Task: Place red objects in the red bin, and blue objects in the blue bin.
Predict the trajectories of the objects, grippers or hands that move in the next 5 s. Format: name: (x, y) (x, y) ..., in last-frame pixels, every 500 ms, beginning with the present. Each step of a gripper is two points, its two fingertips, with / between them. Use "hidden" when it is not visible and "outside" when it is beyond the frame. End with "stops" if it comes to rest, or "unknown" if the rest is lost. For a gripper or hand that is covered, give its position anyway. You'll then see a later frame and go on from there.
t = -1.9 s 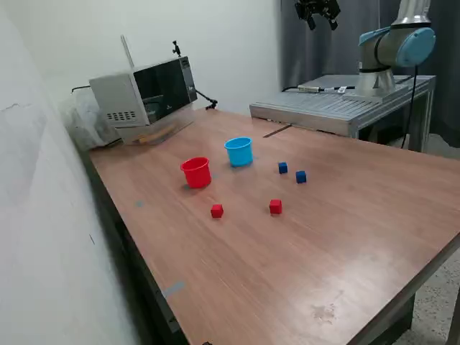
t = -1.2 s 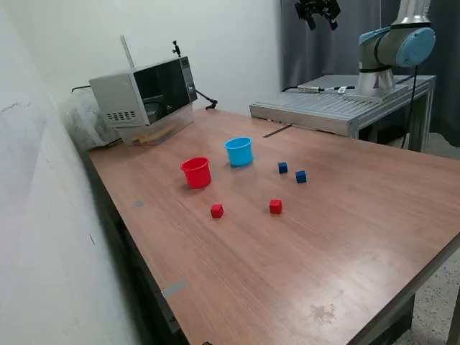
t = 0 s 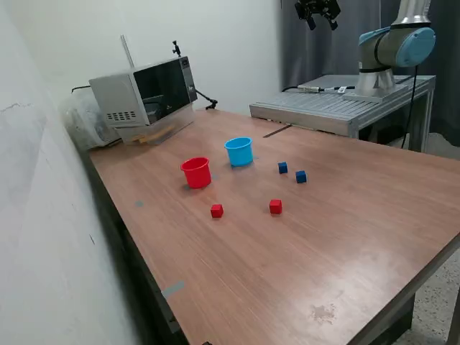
blue cube: (282, 167) (282, 167) (282, 167) (282, 167) (282, 167) (282, 167) (282, 167) (282, 167) (283, 167) (282, 165) (272, 151)
gripper: (314, 29)/(334, 28) (294, 32)/(312, 33) (270, 55)/(291, 52) (264, 94)/(291, 91) (268, 132)/(297, 126) (277, 153)/(304, 146) (275, 164)/(302, 157) (271, 166)/(298, 160) (271, 166)/(297, 160) (286, 167)/(286, 167) (275, 151)/(275, 151)

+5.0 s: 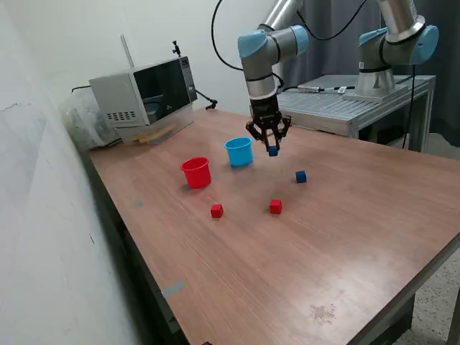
blue cube: (272, 151) (256, 136) (240, 121) hidden hidden hidden hidden hidden hidden hidden hidden
gripper: (275, 151)/(275, 151) (246, 117)/(246, 117) (239, 116)/(239, 116) (242, 129)/(242, 129) (235, 130)/(235, 130) (230, 115)/(252, 115) (258, 101)/(286, 98) (288, 116)/(321, 109) (286, 155)/(317, 147) (290, 165)/(321, 157) (292, 174)/(322, 166)

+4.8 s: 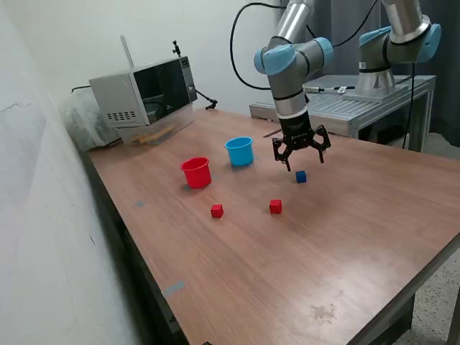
blue cube: (300, 177) (297, 173) (293, 170) (283, 157) (257, 131) (236, 119) (237, 124) (238, 127) hidden hidden hidden
gripper: (292, 170)/(322, 162) (292, 179)/(321, 171) (301, 178)/(301, 178) (288, 161)/(288, 161) (254, 127)/(254, 127) (232, 116)/(232, 116) (237, 124)/(237, 124) (238, 129)/(238, 129) (235, 122)/(259, 122) (248, 117)/(280, 116) (260, 152)/(295, 150)

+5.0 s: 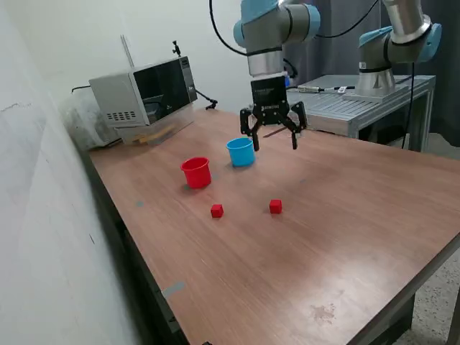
red cube: (275, 206) (275, 206) (275, 206) (275, 206) (275, 206) (275, 206) (274, 206) (263, 195) (237, 165) (204, 134) (199, 144)
gripper: (260, 152)/(295, 150) (260, 189)/(296, 188) (260, 201)/(295, 200) (254, 200)/(287, 200) (258, 201)/(291, 201) (258, 202)/(291, 201) (276, 206)/(276, 206) (270, 200)/(270, 200) (233, 156)/(233, 156) (205, 135)/(205, 135) (195, 140)/(195, 140)

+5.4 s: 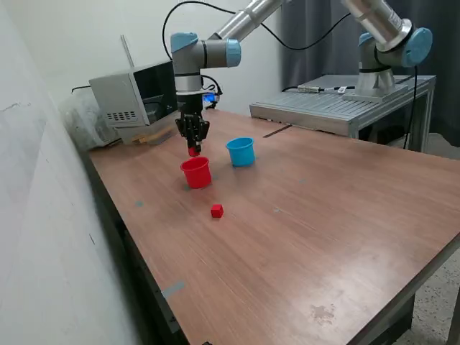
red cube: (217, 211) (217, 211) (217, 211) (217, 211) (217, 211) (217, 211) (217, 211) (217, 211) (217, 211) (215, 209) (209, 188)
gripper: (195, 153)/(195, 153) (192, 156)/(192, 156) (183, 136)/(201, 141) (190, 141)/(213, 145) (190, 167)/(217, 171) (198, 187)/(229, 188) (200, 204)/(230, 204) (200, 207)/(230, 208) (211, 211)/(221, 211) (217, 213)/(217, 213) (210, 185)/(210, 185)

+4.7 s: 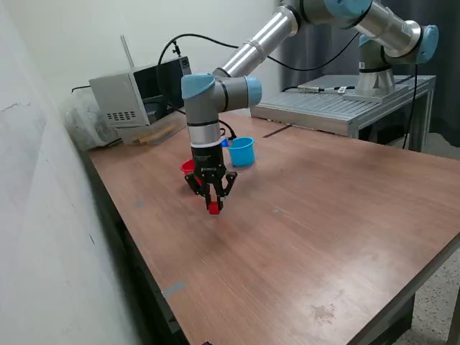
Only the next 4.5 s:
red cube: (214, 208) (206, 174) (199, 148) (198, 149) hidden hidden hidden hidden hidden hidden
gripper: (215, 208)/(215, 208) (210, 169)/(210, 169) (200, 148)/(200, 148) (199, 153)/(199, 153) (193, 159)/(193, 159) (180, 154)/(203, 157) (191, 121)/(212, 123) (243, 80)/(263, 79) (294, 57)/(316, 55) (334, 47)/(358, 44)

